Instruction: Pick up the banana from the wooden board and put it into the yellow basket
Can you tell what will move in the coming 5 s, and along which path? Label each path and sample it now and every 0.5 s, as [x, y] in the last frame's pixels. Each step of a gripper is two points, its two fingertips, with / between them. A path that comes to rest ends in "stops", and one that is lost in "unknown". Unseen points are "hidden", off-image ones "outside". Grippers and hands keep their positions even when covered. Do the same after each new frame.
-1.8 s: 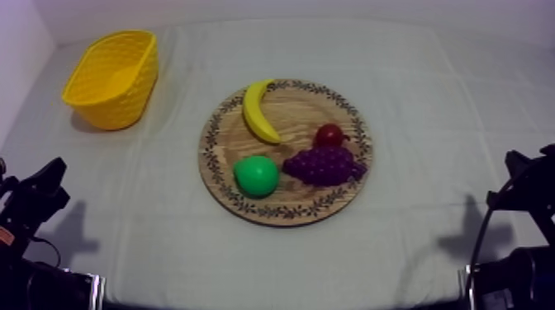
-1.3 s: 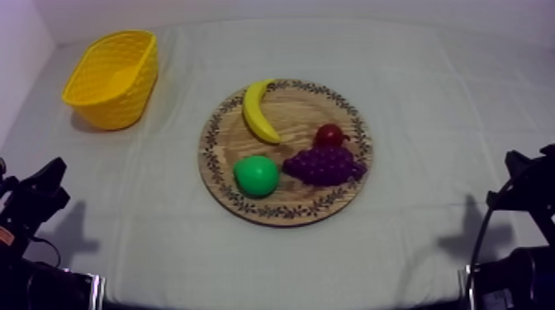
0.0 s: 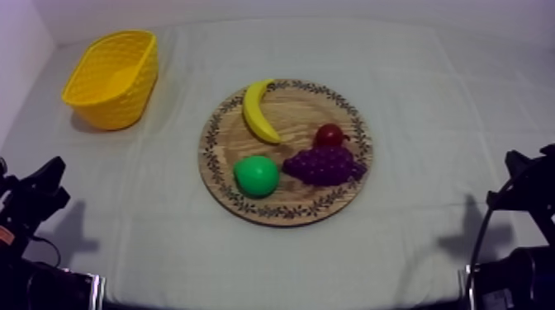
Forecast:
robot's left gripper: [63, 162]/[63, 162] [58, 131]/[58, 131] [69, 47]/[71, 46] outside [197, 36]/[203, 34] [213, 78]/[222, 76] [220, 86]/[234, 85] [213, 92]/[255, 91] [221, 101]/[264, 96] [231, 110]/[273, 102] [232, 120]/[272, 116]

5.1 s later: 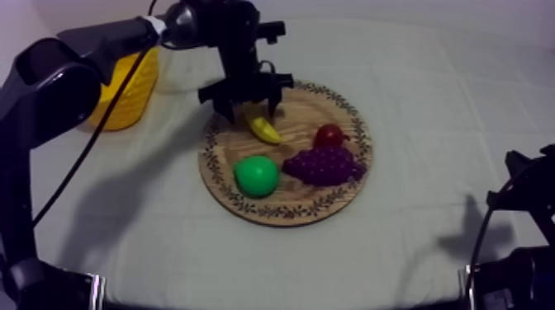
yellow banana: [258, 113] [259, 118] [241, 85] [154, 28] [99, 57] [95, 69] [103, 72] [112, 87] stops
robot's left gripper: [232, 121]/[271, 118] [247, 120]/[267, 120] [232, 91]/[250, 89] [134, 31]/[151, 24] [78, 70]/[94, 62] [89, 81]/[104, 74] [100, 85]/[116, 78] [100, 84]/[121, 75] [106, 66]/[108, 65] [98, 66]/[99, 66] [56, 127]/[56, 127]

